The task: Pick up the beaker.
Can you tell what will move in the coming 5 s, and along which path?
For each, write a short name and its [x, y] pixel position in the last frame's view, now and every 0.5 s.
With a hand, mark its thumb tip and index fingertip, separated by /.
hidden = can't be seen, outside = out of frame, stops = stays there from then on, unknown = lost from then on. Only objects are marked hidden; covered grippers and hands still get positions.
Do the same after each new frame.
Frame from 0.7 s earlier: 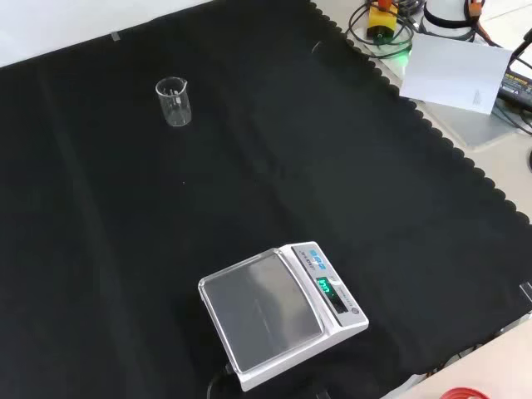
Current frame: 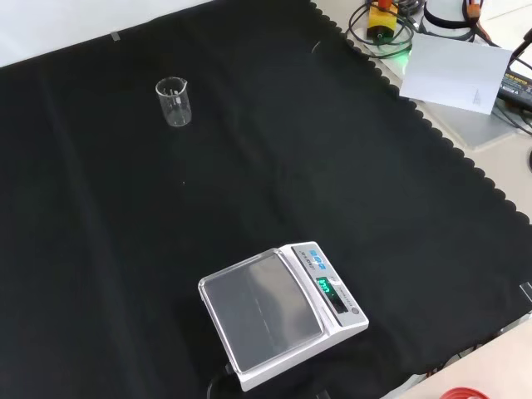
clear glass beaker: [174, 101] [174, 101] [174, 101] [174, 101] [174, 101] [174, 101] [174, 101] [173, 101] [170, 103] [166, 100] [164, 113]
white five-fingered robot hand: outside outside [247, 45]/[177, 12] [236, 75]/[166, 47] [212, 76]/[147, 48] [202, 82]/[140, 56] [197, 95]/[135, 72] [192, 109]/[136, 89] [184, 112]/[146, 95] [180, 110]/[148, 93] [180, 122]/[146, 106]

